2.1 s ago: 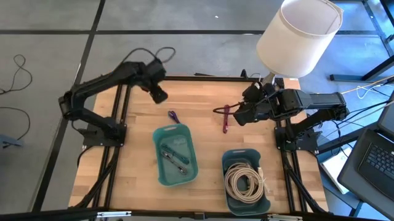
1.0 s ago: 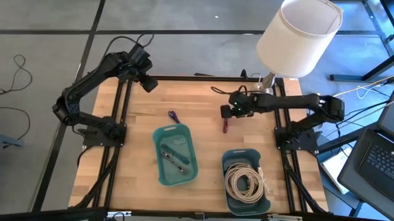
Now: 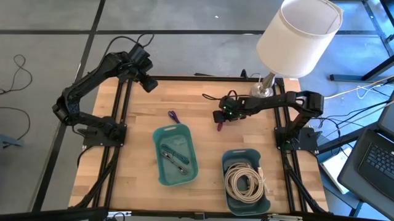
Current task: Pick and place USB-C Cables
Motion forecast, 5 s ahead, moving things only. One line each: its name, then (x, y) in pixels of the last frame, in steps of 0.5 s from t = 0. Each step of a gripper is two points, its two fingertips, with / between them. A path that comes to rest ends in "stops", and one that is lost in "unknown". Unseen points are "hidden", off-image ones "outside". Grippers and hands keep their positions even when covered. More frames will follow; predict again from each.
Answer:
red bundled cable: (224, 117) (225, 115) (224, 110) (215, 91) (201, 80) (189, 86) (183, 99) (177, 111) (172, 124) hidden hidden
robot's left gripper: (146, 78)/(149, 81) (146, 78)/(149, 81) (153, 73)/(155, 76) (170, 65)/(170, 69) (192, 75)/(189, 82) (194, 78)/(190, 86) (192, 87)/(192, 87) (185, 109)/(185, 109) (173, 132)/(173, 133) (175, 152)/(174, 152) (177, 154)/(176, 154)
robot's right gripper: (220, 119)/(225, 118) (223, 118)/(226, 117) (227, 117)/(227, 117) (216, 95)/(216, 95) (202, 83)/(202, 83) (190, 90)/(190, 90) (192, 92)/(193, 91) (222, 104)/(227, 95) (241, 96)/(246, 90) stops

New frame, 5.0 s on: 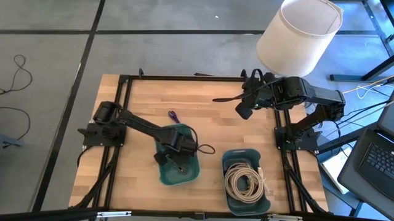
purple bundled cable: (178, 122) (178, 122) (178, 122) (178, 122) (178, 122) (178, 122) (178, 122) (178, 120) (175, 107) (173, 93) (173, 102)
robot's left gripper: (177, 154)/(176, 154) (178, 153)/(175, 156) (184, 129)/(182, 135) (167, 93)/(168, 99) (163, 110)/(161, 114) (181, 106)/(177, 110) (179, 112)/(174, 116) (176, 118)/(172, 122) (177, 116)/(177, 117) (174, 95)/(174, 95) (170, 105)/(170, 105)

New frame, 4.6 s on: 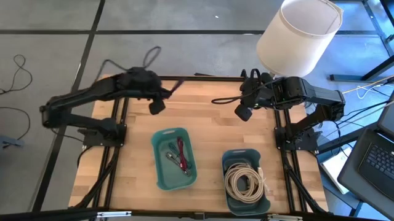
purple bundled cable: (172, 90) (173, 105) (178, 120) (177, 133) (174, 144) (172, 155) (173, 159) (174, 159) stops
robot's left gripper: (172, 94)/(172, 95) (171, 109)/(171, 110) (177, 128)/(177, 128) (178, 138)/(178, 138) (172, 145)/(172, 145) (171, 165)/(171, 165) (172, 164)/(172, 164) (172, 163)/(173, 163) (176, 160)/(180, 161) (137, 145)/(138, 145) (139, 141)/(139, 141)
robot's right gripper: (239, 97)/(243, 91) (237, 97)/(242, 91) (231, 98)/(236, 91) (241, 130)/(242, 122) (244, 135)/(244, 128) (243, 132)/(244, 125) (245, 136)/(245, 129) stops

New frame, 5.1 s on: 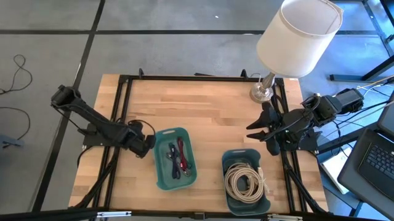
red bundled cable: (183, 155) (188, 158) (192, 160) (195, 161) (195, 161) (195, 161) (195, 166) (196, 170) stops
purple bundled cable: (175, 161) (179, 162) (183, 164) (185, 165) (185, 165) (185, 165) (186, 170) (187, 175) stops
green plastic bin: (174, 158) (179, 160) (182, 161) (184, 162) (184, 162) (184, 162) (185, 168) (187, 173) (187, 174) stops
robot's left gripper: (142, 140)/(142, 140) (160, 131)/(160, 131) (169, 140)/(169, 140) (158, 138)/(158, 138) (165, 111)/(165, 111) (183, 117)/(183, 117) (184, 132)/(184, 132) (183, 141)/(183, 141) (168, 117)/(169, 117) (156, 100)/(156, 100) (156, 101)/(156, 101)
robot's right gripper: (247, 136)/(246, 129) (246, 137)/(246, 129) (246, 137)/(246, 130) (247, 137)/(247, 130) (247, 136)/(246, 129) (245, 134)/(245, 126) (245, 133)/(245, 126) (245, 133)/(245, 126) (251, 116)/(254, 110) (261, 132)/(262, 130) (256, 139)/(256, 139)

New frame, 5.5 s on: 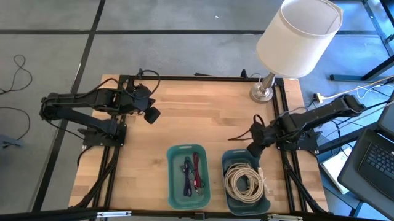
robot's left gripper: (155, 101)/(155, 101) (155, 101)/(155, 101) (153, 100)/(153, 100) (169, 93)/(169, 93) (159, 112)/(159, 112) (155, 126)/(155, 126) (159, 131)/(159, 131) (159, 131)/(159, 131) (157, 136)/(157, 136) stops
robot's right gripper: (253, 146)/(253, 146) (254, 152)/(254, 152) (262, 140)/(262, 140) (234, 110)/(234, 110) (214, 123)/(214, 123) (211, 131)/(211, 131) (215, 132)/(215, 131) (232, 144)/(232, 143) (238, 144)/(238, 144) stops

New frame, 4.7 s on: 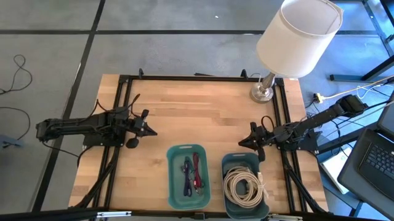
robot's left gripper: (157, 135)/(157, 135) (156, 134)/(156, 134) (153, 132)/(153, 132) (153, 132)/(153, 132) (153, 132)/(153, 132) (153, 132)/(153, 132) (154, 132)/(153, 132) (153, 132)/(153, 133) (154, 117)/(154, 117) (156, 127)/(156, 127) (156, 126)/(156, 126)
robot's right gripper: (238, 145)/(238, 143) (239, 142)/(239, 141) (242, 134)/(242, 133) (245, 123)/(245, 122) (249, 118)/(249, 117) (249, 135)/(249, 134) stops

